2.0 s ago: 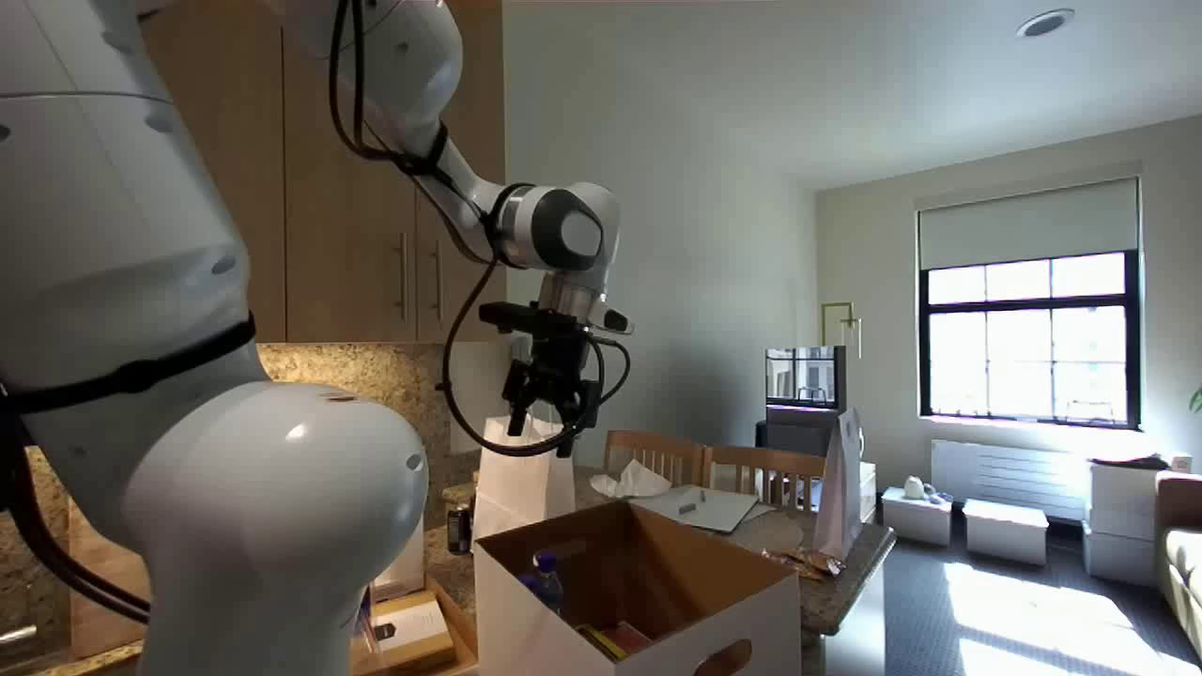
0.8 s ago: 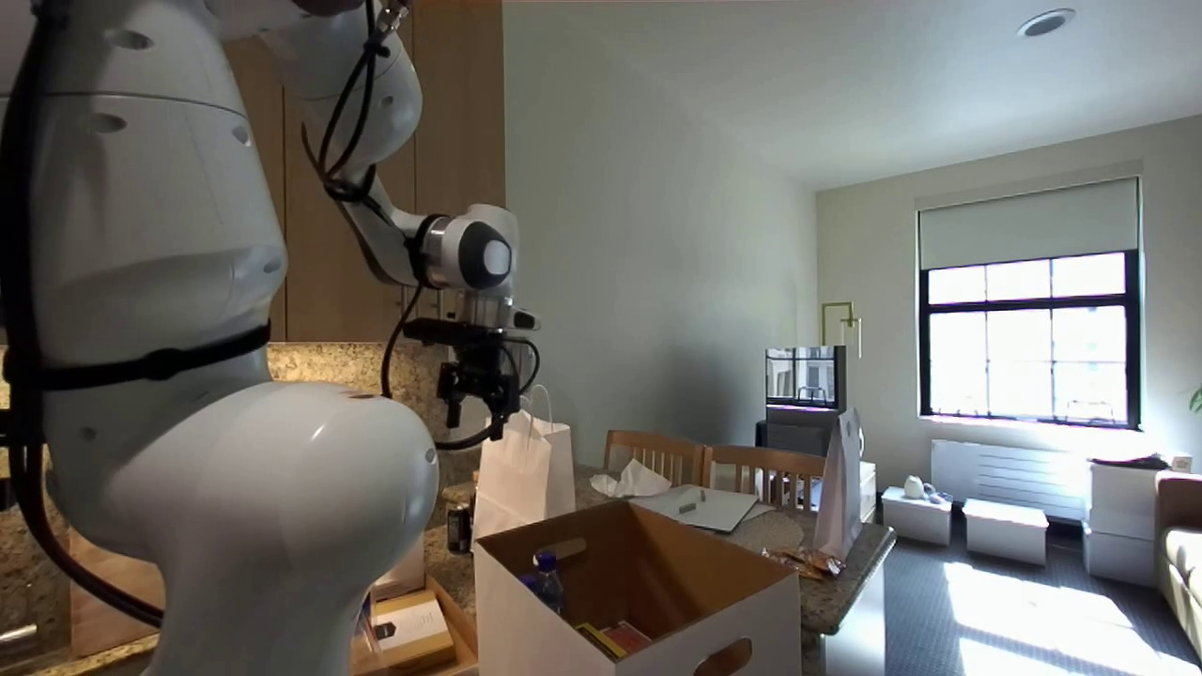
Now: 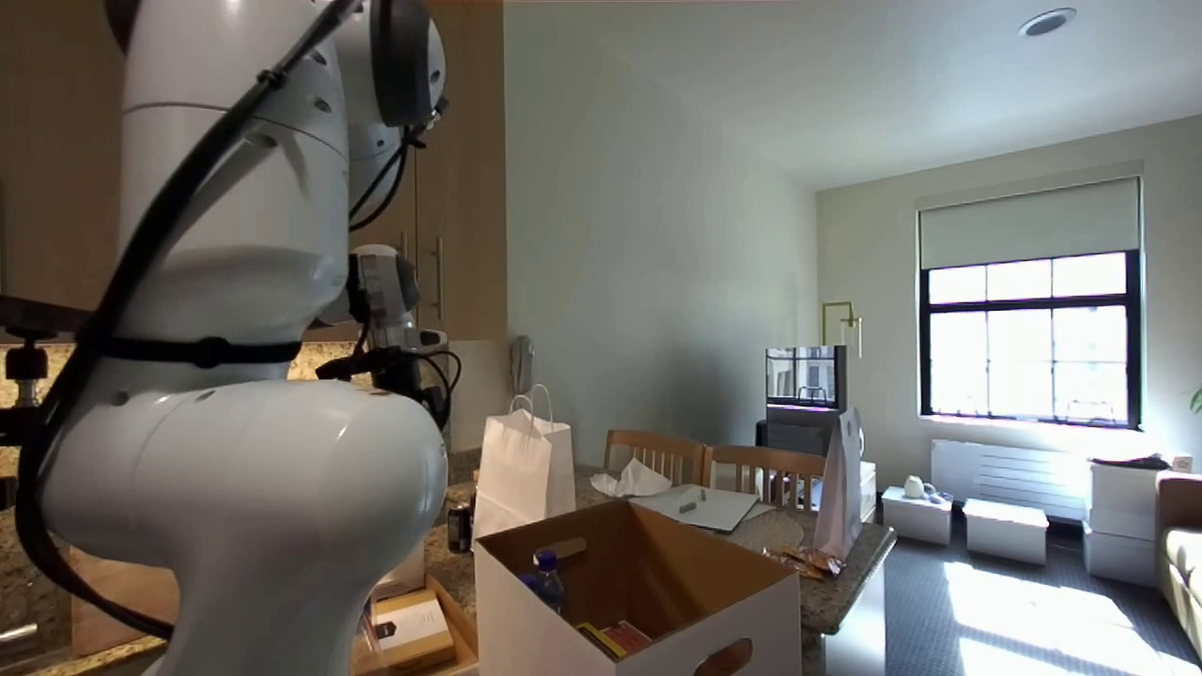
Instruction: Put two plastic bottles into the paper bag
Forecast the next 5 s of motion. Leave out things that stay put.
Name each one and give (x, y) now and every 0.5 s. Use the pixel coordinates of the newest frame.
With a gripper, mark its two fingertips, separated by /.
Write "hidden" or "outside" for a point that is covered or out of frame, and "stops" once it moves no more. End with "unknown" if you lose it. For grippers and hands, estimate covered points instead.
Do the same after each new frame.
clear plastic bottle with blue label: hidden hidden hidden hidden hidden hidden hidden hidden hidden (441, 507) (496, 456)
gripper: (433, 452)/(391, 459) (395, 469)/(348, 471) (392, 479)/(344, 479) (382, 490)/(334, 495) (359, 524)/(308, 532) (379, 538)/(331, 541) (371, 559)/(331, 559) (362, 559)/(343, 560) (376, 543)/(358, 544) (435, 467)/(420, 469) (492, 422)/(480, 422)

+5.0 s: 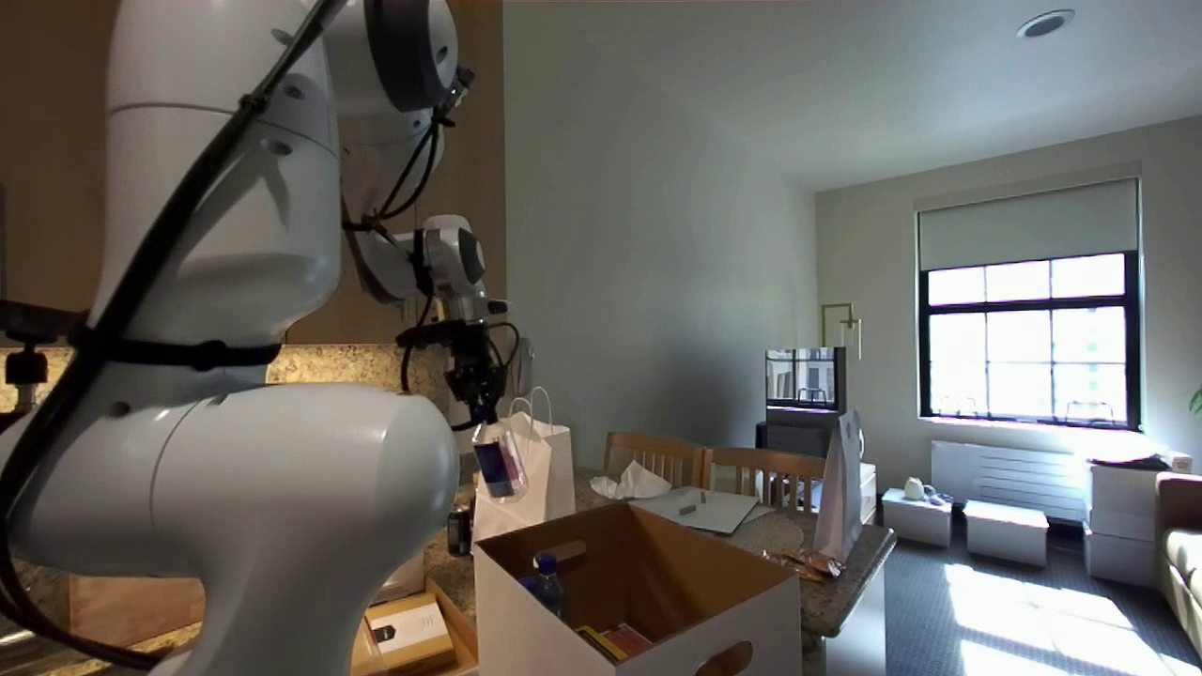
clear plastic bottle with blue label: (496, 456) (575, 463) (565, 509) (561, 557) (566, 587) (570, 601) (577, 618) (588, 638) stops
gripper: (492, 422)/(480, 422) (562, 419)/(552, 416) (586, 473)/(579, 464) (526, 523)/(522, 512) (529, 560)/(527, 548) (512, 536)/(513, 522) (516, 549)/(521, 519) (512, 559)/(504, 516) (488, 510)/(460, 490) (442, 397)/(400, 398) (448, 404)/(398, 406)

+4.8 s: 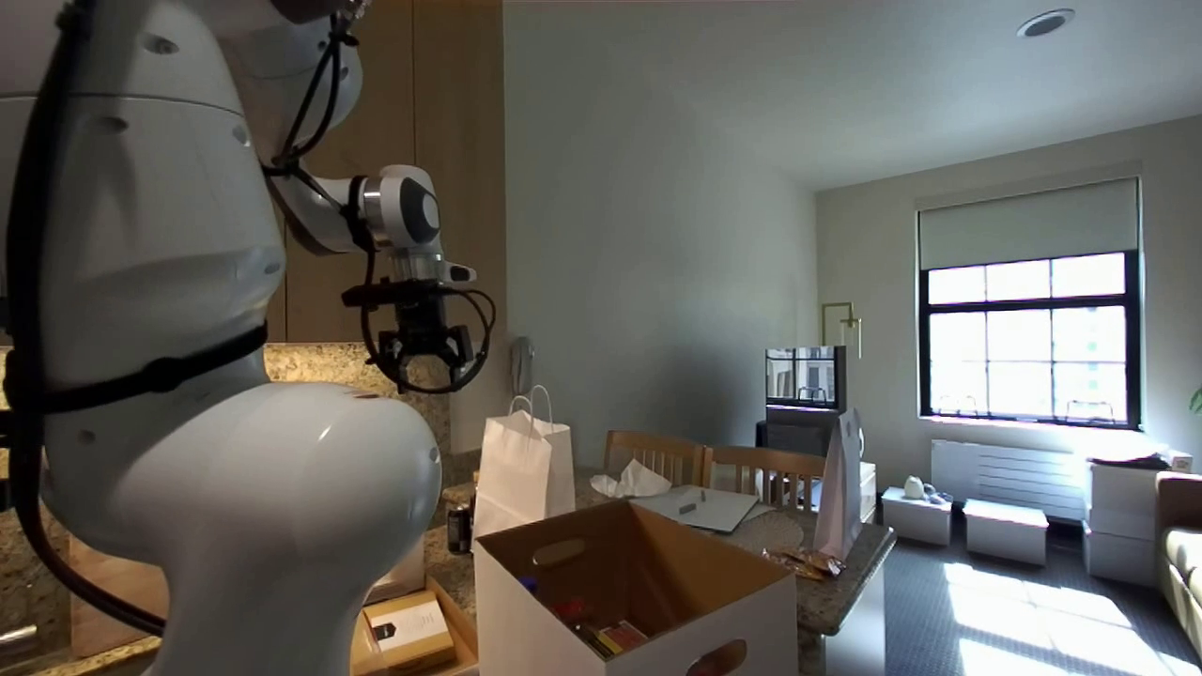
clear plastic bottle with blue cap: hidden hidden hidden hidden hidden hidden hidden (366, 644) (365, 615) hidden hidden
gripper: (454, 391)/(407, 394) (417, 442)/(363, 443) (401, 508)/(347, 518) (384, 548)/(331, 558) (377, 584)/(322, 596) (365, 617)/(307, 632) (373, 637)/(322, 654) (376, 637)/(343, 648) (388, 597)/(357, 606) (406, 524)/(373, 532) (433, 454)/(405, 459)

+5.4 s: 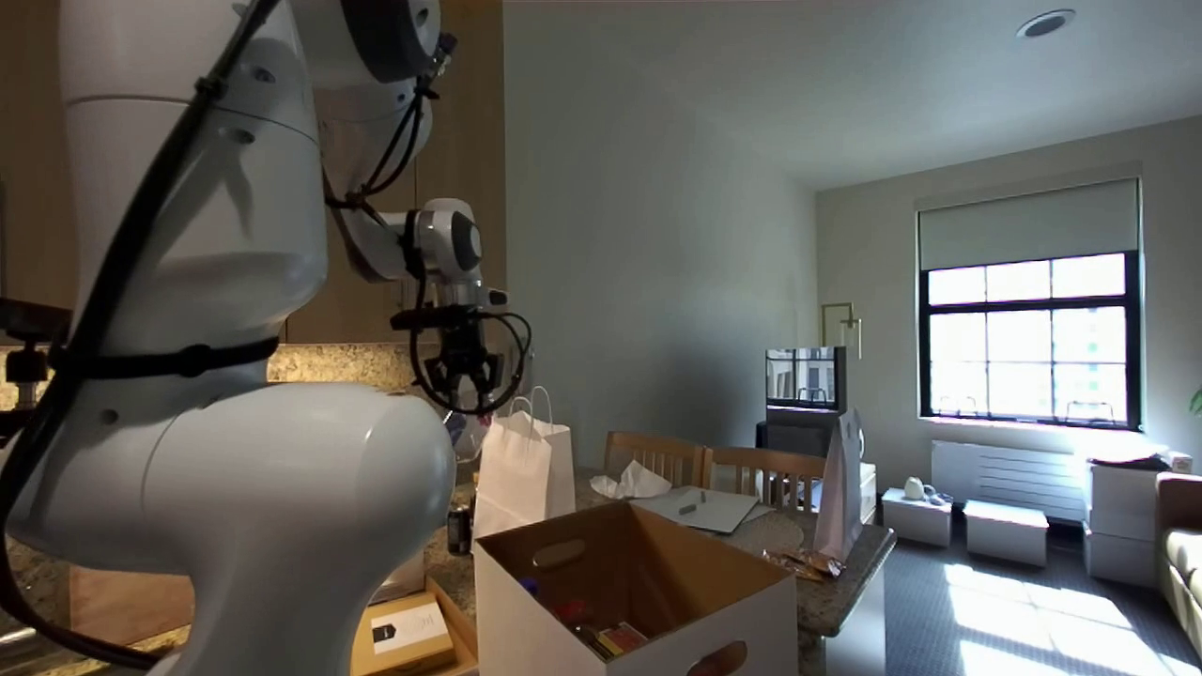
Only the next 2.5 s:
clear plastic bottle with blue cap: (458, 439) (522, 432) (555, 486) (621, 645) stops
gripper: (484, 415)/(459, 416) (547, 415)/(525, 413) (563, 407)/(539, 400) (561, 400)/(539, 391) (547, 418)/(521, 412) (577, 405)/(531, 411)

